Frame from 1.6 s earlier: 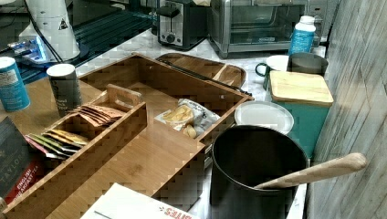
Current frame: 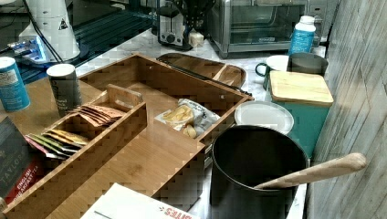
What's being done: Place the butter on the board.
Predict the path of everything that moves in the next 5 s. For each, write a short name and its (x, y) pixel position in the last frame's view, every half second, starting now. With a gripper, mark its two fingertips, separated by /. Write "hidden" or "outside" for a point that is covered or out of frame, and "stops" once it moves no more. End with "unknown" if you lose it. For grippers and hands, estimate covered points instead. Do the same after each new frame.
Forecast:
pale butter block: (196, 39) (187, 53) (181, 60) stops
black robot gripper: (186, 42)/(201, 38) (178, 56)/(192, 52) (171, 62)/(190, 59) (169, 60)/(194, 57) (169, 58)/(197, 55) stops

